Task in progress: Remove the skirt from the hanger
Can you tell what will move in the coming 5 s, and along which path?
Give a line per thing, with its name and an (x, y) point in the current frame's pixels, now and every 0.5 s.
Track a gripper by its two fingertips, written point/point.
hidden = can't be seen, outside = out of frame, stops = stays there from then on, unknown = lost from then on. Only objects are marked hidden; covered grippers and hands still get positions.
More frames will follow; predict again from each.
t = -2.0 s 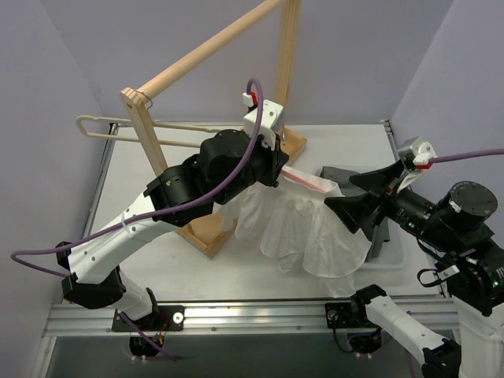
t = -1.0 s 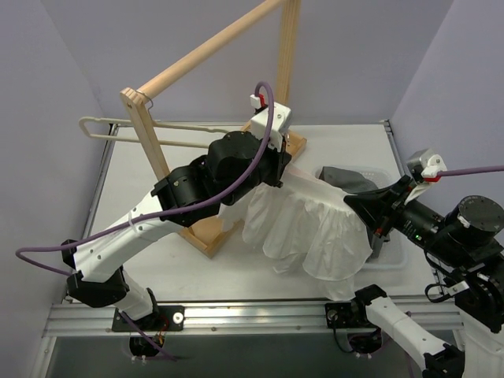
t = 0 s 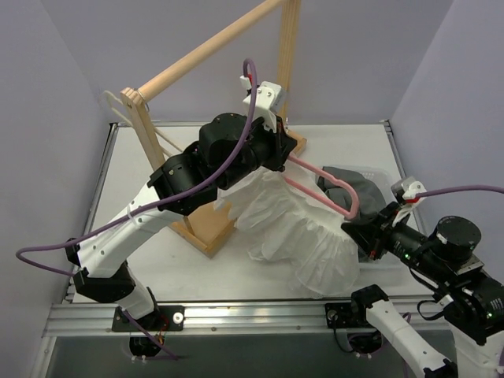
white ruffled skirt: (291, 223) (281, 223) (271, 212) (269, 189) (275, 178) (294, 163) (312, 122) (350, 150) (373, 156) (373, 186) (371, 192)
pink hanger: (288, 169) (289, 181) (304, 190) (303, 189) (297, 193) (290, 204) (287, 208) stops
robot's left gripper: (295, 139)/(295, 139) (295, 149)/(295, 149) (318, 162)/(318, 162) (317, 159)/(317, 159) (310, 156)/(310, 156) (298, 149)/(298, 149) (299, 172)/(299, 172) (303, 179)/(303, 180) (300, 182)/(300, 182) stops
robot's right gripper: (341, 218)/(341, 218) (311, 185)/(311, 185) (273, 144)/(273, 144) (260, 126)/(260, 126) (294, 92)/(294, 92) (299, 106)/(299, 106) (332, 62)/(332, 62) (382, 71)/(382, 71) (431, 75)/(431, 75) (420, 115)/(420, 115) (455, 111)/(455, 111)

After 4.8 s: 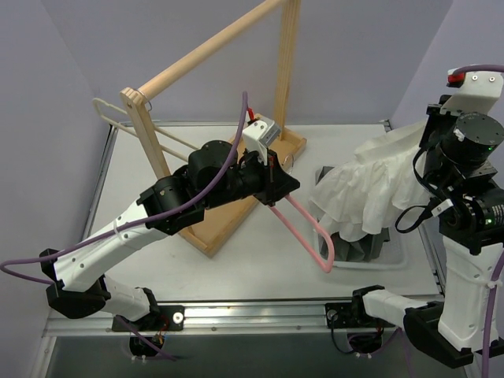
white ruffled skirt: (372, 187) (371, 197) (359, 220) stops
pink hanger: (286, 210) (286, 210) (284, 212) (282, 213) (278, 207) (274, 199) (276, 190) (278, 185) (279, 178) (253, 144) (211, 101)
robot's left gripper: (299, 182)/(299, 182) (299, 182)/(299, 182) (297, 183)/(297, 183) (295, 185)/(295, 185) (290, 180)/(290, 180) (285, 172)/(285, 172) (285, 158)/(285, 158) (278, 151)/(298, 160) (260, 150)/(290, 166) (281, 149)/(293, 180) (231, 151)/(215, 208)
robot's right gripper: (444, 111)/(444, 111) (444, 117)/(444, 117) (375, 168)/(375, 168) (341, 196)/(348, 195) (341, 158)/(374, 163) (330, 171)/(354, 166) (313, 206)/(323, 199) (321, 202)/(321, 202) (322, 191)/(322, 191) (294, 159)/(294, 159) (254, 108)/(254, 108)

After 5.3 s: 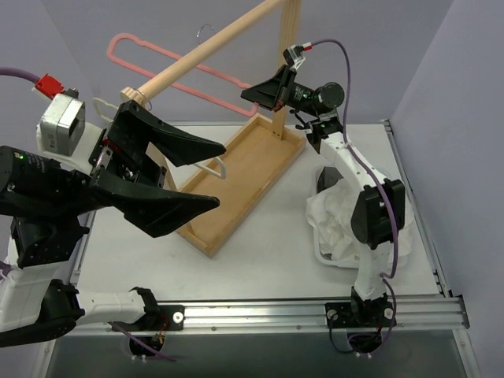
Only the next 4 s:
pink hanger: (184, 74) (181, 80) (187, 100) (196, 102) (203, 95) (209, 98) (209, 93) (207, 95) (208, 97)
robot's left gripper: (225, 145)/(219, 197) (233, 145)/(237, 189) (234, 143)/(240, 186) (234, 141)/(244, 179) (236, 142)/(255, 169) (243, 150)/(264, 174) (260, 160)/(284, 178) (271, 170)/(296, 186) (270, 190)/(295, 205)
robot's right gripper: (242, 94)/(242, 94) (245, 96)/(245, 96) (251, 110)/(251, 110) (253, 117)/(253, 117) (256, 134)/(262, 131) (264, 140)/(283, 134) (301, 170)/(329, 168) (319, 189)/(348, 192) (315, 204)/(342, 208)

